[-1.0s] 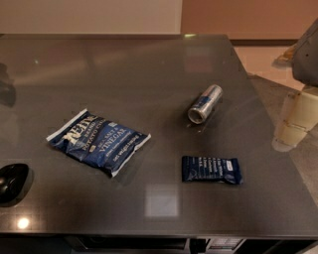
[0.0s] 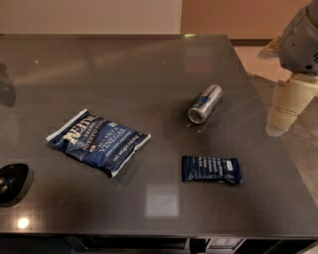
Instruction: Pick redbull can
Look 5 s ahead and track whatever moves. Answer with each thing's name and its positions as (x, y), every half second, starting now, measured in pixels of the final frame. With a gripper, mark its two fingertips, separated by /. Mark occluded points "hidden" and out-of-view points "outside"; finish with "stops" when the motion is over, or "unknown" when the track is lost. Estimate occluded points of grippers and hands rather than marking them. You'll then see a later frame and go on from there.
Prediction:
silver and blue Red Bull can: (205, 104) (205, 104) (205, 104) (205, 104) (205, 104) (205, 104) (205, 104) (205, 104) (204, 102) (201, 99) (195, 94)
robot gripper: (259, 55)/(272, 134) (244, 48)/(263, 120) (228, 41)/(254, 106) (213, 41)/(246, 98) (200, 53)/(239, 103) (187, 66)/(232, 108) (183, 76)/(228, 111) (183, 85)/(224, 111) (192, 95)/(214, 108) (194, 94)/(211, 104) (187, 88)/(207, 98)

